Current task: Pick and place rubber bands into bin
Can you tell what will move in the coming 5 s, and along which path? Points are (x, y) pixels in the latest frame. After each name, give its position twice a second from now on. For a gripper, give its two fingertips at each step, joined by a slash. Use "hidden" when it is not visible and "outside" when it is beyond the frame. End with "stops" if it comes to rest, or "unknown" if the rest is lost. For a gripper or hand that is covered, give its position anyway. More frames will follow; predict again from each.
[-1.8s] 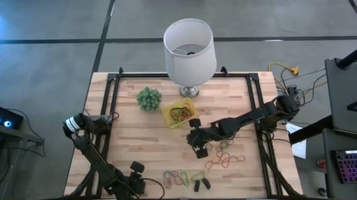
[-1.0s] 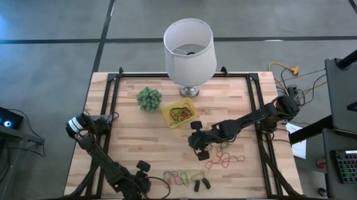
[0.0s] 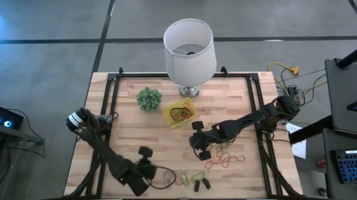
small black block: hidden (174, 127) hidden hidden hidden hidden hidden (176, 114) stops
robot's left gripper: (153, 165)/(153, 165) (170, 124)/(170, 124) (176, 106)/(176, 106) (176, 107)/(176, 108) (177, 110)/(178, 113) (173, 120)/(173, 123) (167, 129)/(168, 132) (164, 129)/(165, 132) stops
robot's right gripper: (191, 144)/(191, 142) (197, 135)/(197, 133) (198, 135)/(198, 133) (199, 134)/(199, 133) (199, 134)/(199, 132) (202, 138)/(202, 136) (206, 138)/(206, 136) (206, 138)/(206, 135) (205, 140)/(206, 135) (207, 137)/(207, 135) (205, 137)/(205, 137)

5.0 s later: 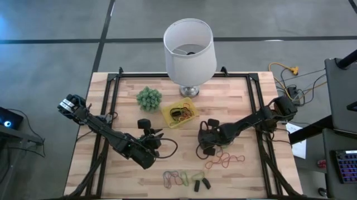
green rubber band: (223, 146) (223, 146) (223, 146) (223, 146) (223, 146) (223, 146) (223, 146) hidden hidden hidden (196, 131)
robot's right gripper: (205, 137)/(205, 137) (195, 131)/(195, 131) (187, 106)/(187, 105) (182, 100)/(182, 100) (183, 107)/(183, 105) (193, 115)/(193, 113) (205, 135)/(205, 133) (221, 147)/(221, 144) (224, 148)/(224, 146) (224, 146)/(224, 146) (199, 130)/(199, 130)

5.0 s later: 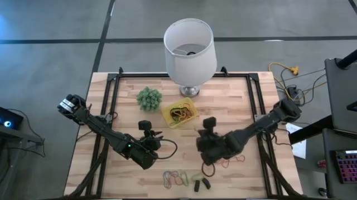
green rubber band: (196, 131) (189, 116) (184, 104) (184, 105) stops
red rubber band: (175, 179) (175, 179) (175, 179) (175, 179) (175, 179) (175, 179) (174, 179) (174, 179) (174, 168) (175, 157) (174, 157)
gray rubber band: (169, 178) (169, 178) (169, 178) (169, 178) (169, 178) (169, 178) (171, 177) (172, 177) (173, 166) (175, 156) (174, 156)
robot's left gripper: (162, 132)/(163, 135) (162, 132)/(163, 135) (163, 131)/(163, 134) (167, 136)/(168, 139) (170, 166)/(168, 170) (173, 171)/(172, 174) (173, 173)/(172, 176) (171, 172)/(171, 174) (173, 172)/(172, 172) (173, 150)/(173, 150) (173, 153)/(173, 154)
robot's right gripper: (199, 130)/(199, 130) (185, 112)/(185, 112) (184, 107)/(184, 107) (184, 114)/(184, 109) (193, 138)/(192, 133) (198, 145)/(197, 141) stops

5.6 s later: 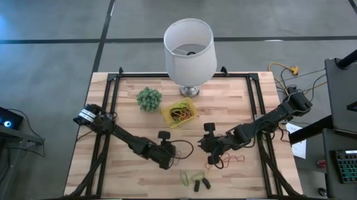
red rubber band: (174, 157) (174, 158) (174, 158) (175, 157) (178, 140) (182, 123) (185, 114) stops
robot's left gripper: (174, 147)/(174, 150) (174, 147)/(174, 151) (175, 148)/(175, 150) (178, 148)/(178, 148) (182, 149)/(182, 149) (181, 119)/(181, 119) (182, 104)/(182, 104) (183, 99)/(183, 99) (180, 94)/(180, 94) (183, 99)/(183, 99) (182, 102)/(182, 102)

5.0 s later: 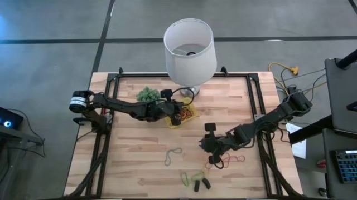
light green rubber band: (198, 176) (198, 176) (198, 176) (198, 176) (198, 176) (198, 176) (198, 176) (196, 174) (190, 155) (182, 128) (180, 112)
pale yellow rubber band: (208, 168) (208, 168) (208, 168) hidden hidden hidden hidden hidden hidden (205, 161) (205, 161)
robot's left gripper: (182, 102)/(182, 102) (179, 109)/(180, 112) (173, 138)/(172, 142) (168, 152)/(167, 155) (166, 152)/(166, 155) stops
robot's right gripper: (199, 145)/(199, 142) (200, 145)/(199, 142) (201, 146)/(201, 144) (194, 166)/(193, 164) (197, 172)/(196, 169) (200, 174)/(199, 172) (200, 175)/(199, 173) (198, 170)/(198, 170) (189, 151)/(189, 151) (185, 123)/(185, 123) (185, 109)/(185, 109)

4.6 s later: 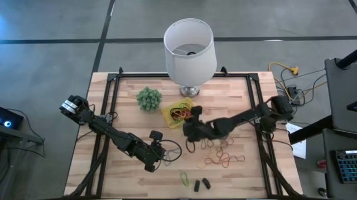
light green rubber band: (180, 122) (181, 110) (182, 110) stops
robot's left gripper: (165, 151)/(165, 154) (165, 151)/(164, 154) (165, 151)/(164, 154) (165, 151)/(164, 154) (167, 152)/(167, 155) (169, 149)/(168, 152) (171, 150)/(171, 153) (169, 150)/(169, 152) (167, 153)/(167, 153) (168, 157)/(168, 157) (173, 147)/(173, 147)
robot's right gripper: (185, 119)/(185, 119) (186, 107)/(186, 107) (186, 107)/(186, 107) (185, 111)/(186, 107) (185, 120)/(185, 116) (195, 138)/(194, 133) (200, 145)/(199, 141) stops

